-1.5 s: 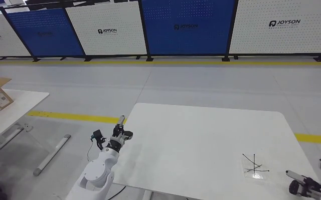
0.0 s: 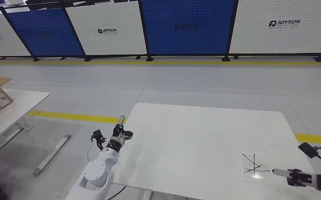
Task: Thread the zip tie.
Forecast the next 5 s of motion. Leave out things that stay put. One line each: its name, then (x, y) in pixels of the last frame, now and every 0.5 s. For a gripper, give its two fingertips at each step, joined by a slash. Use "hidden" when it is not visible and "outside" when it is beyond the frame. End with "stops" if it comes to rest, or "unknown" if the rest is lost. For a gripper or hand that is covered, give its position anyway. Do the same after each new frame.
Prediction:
black zip tie: (257, 170) (257, 170) (257, 170) (257, 170) (257, 170) (257, 170) (259, 171) (261, 169) (264, 166) (263, 160) (256, 154)
robot's right gripper: (273, 171)/(287, 178) (266, 171)/(285, 180) (261, 165)/(276, 175) (264, 167)/(272, 172) (266, 168)/(270, 171) (266, 169)/(270, 171) (268, 169)/(269, 170) (269, 168)/(269, 168) (276, 166)/(276, 166) (276, 160)/(276, 160) (272, 156)/(272, 156)

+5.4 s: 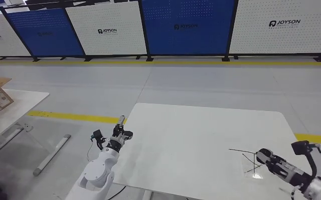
black zip tie: (243, 151) (239, 145) (233, 141) (224, 143) (216, 141) (211, 142) (205, 145) (199, 147) stops
robot's left gripper: (129, 131)/(123, 115) (129, 131)/(123, 115) (129, 131)/(123, 115) (129, 131)/(123, 115) (145, 138)/(143, 117) (153, 142)/(151, 121) (171, 154)/(171, 131) (184, 167)/(185, 140) (190, 162)/(187, 133) (194, 163)/(191, 134) (198, 156)/(194, 132)
robot's right gripper: (256, 152)/(256, 152) (251, 151)/(252, 151) (242, 143)/(242, 143) (232, 146)/(232, 146) (222, 142)/(222, 142) (220, 142)/(220, 142) (209, 144)/(210, 143) (203, 147)/(203, 147) stops

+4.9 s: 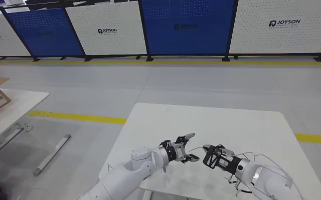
black zip tie: (198, 148) (198, 148) (197, 148) (196, 147) (193, 147) (189, 146) (185, 145) (182, 143) (183, 144) (181, 144) (179, 142)
robot's left gripper: (197, 158)/(193, 130) (198, 150)/(197, 140) (199, 147)/(198, 142) (198, 145)/(198, 145) (194, 142)/(194, 142) (191, 142)/(191, 142) (186, 142)/(186, 142) (183, 140)/(183, 140) (187, 143)/(187, 143) (182, 141)/(182, 141) (181, 140)/(181, 140)
robot's right gripper: (203, 147)/(203, 146) (203, 147)/(203, 146) (203, 147)/(203, 146) (203, 147)/(203, 147) (202, 160)/(219, 134) (207, 159)/(227, 134) (210, 156)/(228, 138) (210, 156)/(228, 138) (210, 156)/(228, 139) (212, 157)/(227, 143) (212, 157)/(227, 143)

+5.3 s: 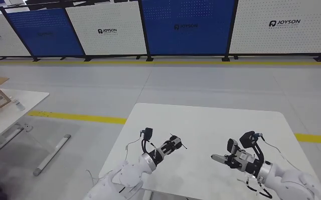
black zip tie: (179, 141) (181, 143) (177, 138) (172, 132) (173, 133) (174, 129) (172, 137) (177, 139) (180, 141) (182, 144) (185, 147)
robot's left gripper: (181, 137)/(181, 137) (183, 141)/(183, 141) (176, 127)/(176, 127) (174, 128)/(174, 127) (175, 132)/(175, 132) (176, 123)/(176, 123) (173, 135)/(173, 134) (179, 130)/(179, 130) (181, 140)/(181, 140) (192, 142)/(192, 142) (187, 144)/(187, 144)

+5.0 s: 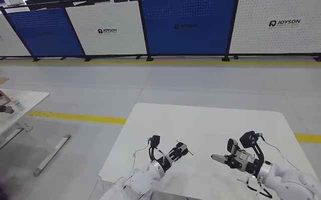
robot's right gripper: (212, 157)/(227, 143) (212, 156)/(228, 143) (225, 147)/(247, 144) (230, 143)/(254, 145) (232, 148)/(261, 149) (231, 158)/(260, 159) (233, 159)/(260, 161) (236, 159)/(264, 162) (244, 162)/(264, 165) (249, 164)/(263, 166) (250, 163)/(259, 165)

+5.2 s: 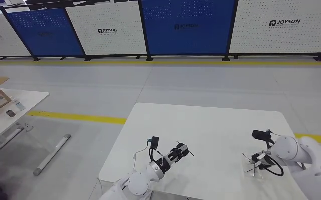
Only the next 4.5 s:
black zip tie: (254, 164) (254, 164) (254, 164) (253, 160) (252, 156) (250, 152) (251, 152) (251, 152) (251, 151) (249, 150)
robot's left gripper: (187, 145)/(187, 145) (187, 145)/(187, 145) (187, 145)/(187, 145) (187, 145)/(187, 145) (187, 145)/(187, 145) (187, 145)/(187, 145) (187, 145)/(187, 145) (186, 135)/(186, 135) (189, 139)/(189, 139) (190, 139)/(191, 139)
robot's right gripper: (248, 162)/(259, 165) (250, 163)/(255, 164) (250, 163)/(255, 164) (252, 162)/(253, 162) (251, 159)/(252, 159) (249, 149)/(250, 150) stops

